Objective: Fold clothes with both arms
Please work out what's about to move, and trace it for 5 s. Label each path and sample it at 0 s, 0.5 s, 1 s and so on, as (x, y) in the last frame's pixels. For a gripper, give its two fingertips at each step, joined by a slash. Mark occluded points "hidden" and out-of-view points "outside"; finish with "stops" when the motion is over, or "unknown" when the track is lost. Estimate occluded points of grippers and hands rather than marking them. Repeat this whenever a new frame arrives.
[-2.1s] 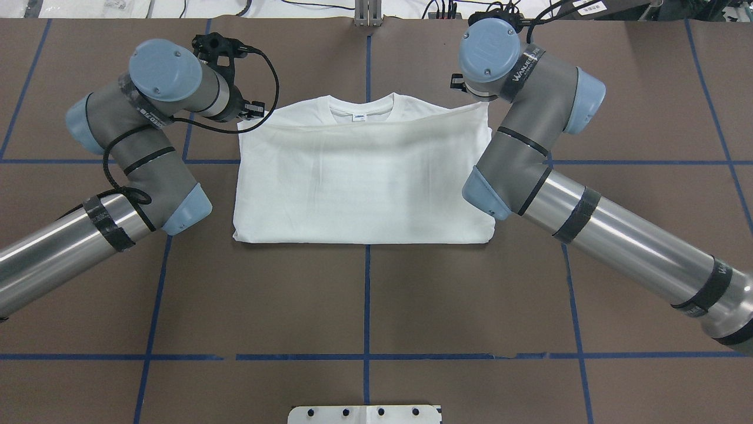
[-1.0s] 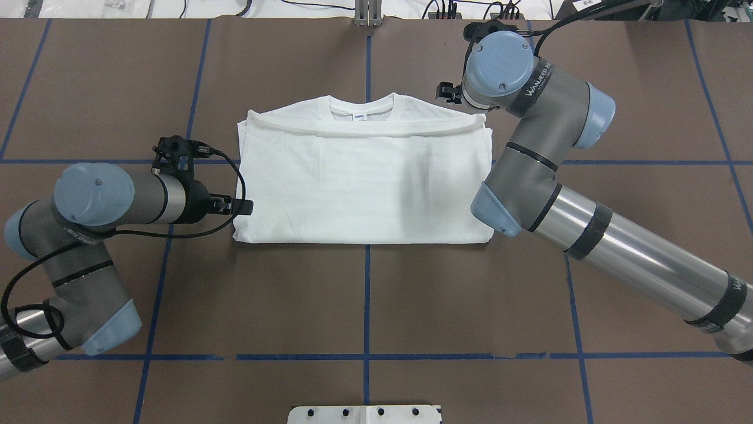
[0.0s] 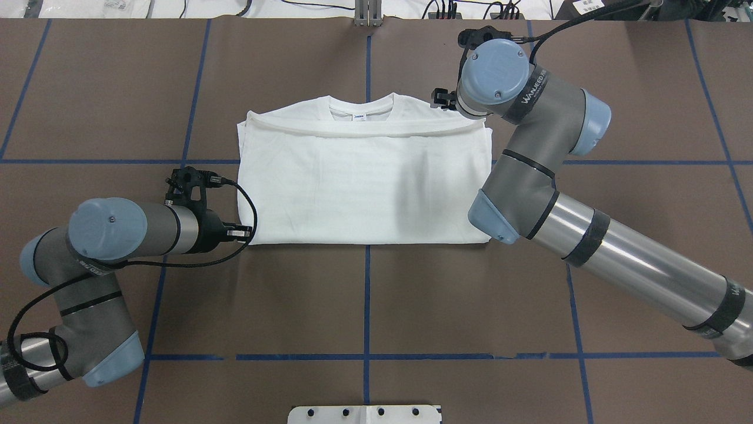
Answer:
white T-shirt: (365, 173) (327, 167) (299, 160) (290, 153) (280, 146) (279, 145) (279, 145) (280, 145) (282, 145) (325, 164) (346, 174)
robot's left gripper: (249, 231)/(250, 231) (209, 189)/(210, 190) (172, 92)/(173, 92) (175, 50)/(180, 52) (155, 54)/(194, 65) (148, 61)/(189, 71) stops
robot's right gripper: (446, 106)/(489, 110) (441, 110)/(484, 114) (429, 117)/(472, 121) (415, 123)/(458, 127) (367, 106)/(406, 115) (342, 110)/(376, 117) (346, 116)/(371, 119) (355, 118)/(367, 119) (359, 116)/(363, 116) (409, 162)/(412, 162) (423, 189)/(430, 189)

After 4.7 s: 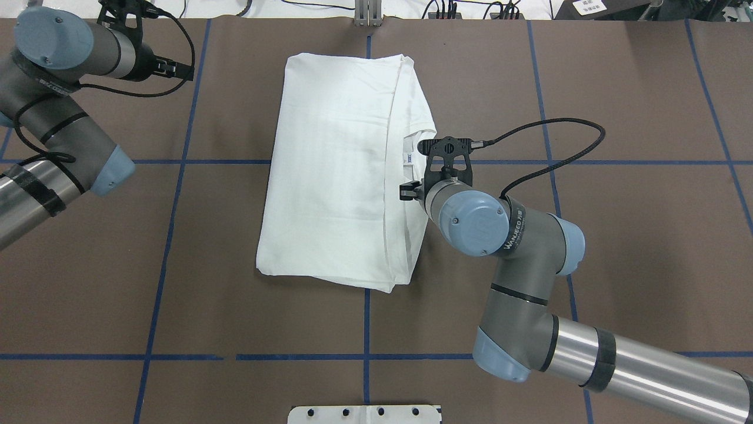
robot's left gripper: (150, 64)/(190, 75) (152, 64)/(192, 74) (152, 64)/(192, 74) (153, 65)/(193, 76) (154, 66)/(194, 76) (155, 66)/(195, 77) (156, 67)/(196, 77) (160, 68)/(200, 77) (168, 73)/(207, 81) (191, 142)/(228, 144) (242, 226)/(278, 225)
robot's right gripper: (423, 182)/(425, 182) (408, 179)/(429, 178) (372, 172)/(415, 170) (382, 192)/(423, 186) (383, 203)/(424, 197) (389, 206)/(430, 199) (399, 209)/(439, 200) (449, 221)/(491, 210) (447, 213)/(492, 201) (431, 221)/(477, 221) (433, 238)/(476, 244)

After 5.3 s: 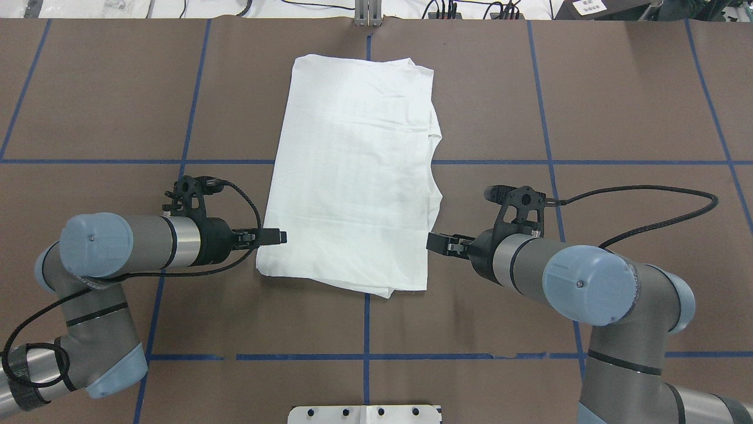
robot's left gripper: (254, 239)/(286, 237) (257, 246)/(287, 244) (260, 258)/(290, 257) (260, 263)/(290, 261) (253, 266)/(283, 264) (260, 265)/(285, 264) (276, 264)/(277, 264) stops
robot's right gripper: (433, 238)/(476, 244) (433, 239)/(477, 245) (435, 238)/(478, 245) (434, 239)/(478, 245) (434, 239)/(478, 245) (434, 239)/(478, 245) (434, 239)/(478, 245) (426, 250)/(468, 264) (393, 273)/(431, 297) (380, 275)/(411, 299) (375, 273)/(403, 298)

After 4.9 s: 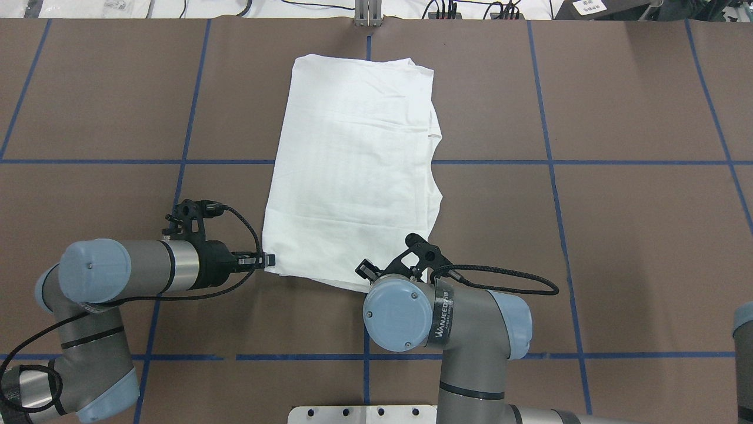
white T-shirt: (353, 175) (353, 175) (353, 175) (353, 175) (353, 175) (354, 180) (355, 189) (356, 198) (355, 208) (356, 195) (354, 184)
robot's left gripper: (274, 259)/(275, 259) (274, 259)/(275, 259) (275, 259)/(275, 259) (275, 259)/(275, 259) (275, 258)/(275, 258) (275, 258)/(276, 258) (280, 258)/(280, 258) (277, 261)/(278, 261) (275, 270)/(276, 270) (290, 199)/(291, 199) (296, 132)/(297, 131)
robot's right gripper: (376, 274)/(404, 299) (375, 272)/(400, 294) (375, 270)/(400, 291) (378, 272)/(395, 287) (378, 274)/(390, 285) (383, 277)/(385, 279) (389, 267)/(390, 267) (403, 281)/(404, 282) (411, 292)/(412, 293) (412, 224)/(413, 225) (391, 153)/(392, 153)

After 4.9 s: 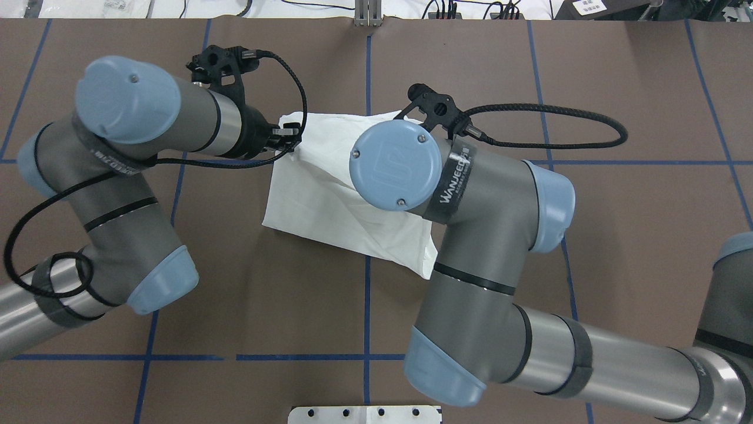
white T-shirt: (354, 187) (352, 175) (352, 171) (352, 171) (352, 171) (352, 171) (352, 171) (375, 147) (382, 138) stops
robot's left gripper: (291, 145)/(291, 145) (296, 118)/(297, 118) (289, 121)/(290, 121) (267, 111)/(287, 113) (225, 98)/(264, 107) (223, 99)/(262, 107) (223, 99)/(262, 107) (223, 98)/(262, 107) (220, 99)/(259, 107) (210, 106)/(250, 116) (156, 127)/(201, 143)
robot's right gripper: (398, 168)/(399, 169) (382, 126)/(383, 127) (390, 125)/(391, 126) (378, 117)/(391, 122) (359, 118)/(396, 134) (341, 144)/(380, 159) (353, 159)/(392, 168) (396, 122)/(434, 126) (392, 94)/(431, 98) (391, 87)/(433, 91) (478, 83)/(526, 80)

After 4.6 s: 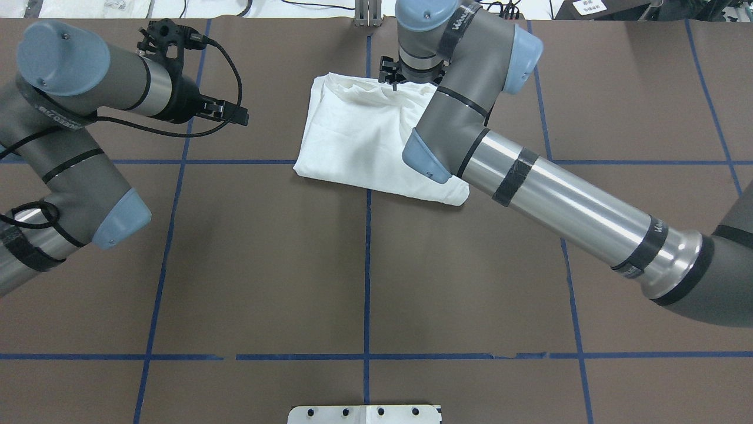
robot's left gripper: (205, 111)/(245, 120) (139, 128)/(185, 145) outside/(8, 137) outside outside outside outside outside outside outside outside
robot's right gripper: (399, 87)/(442, 90) (504, 82)/(552, 77) (671, 103)/(721, 88) outside outside outside outside stops

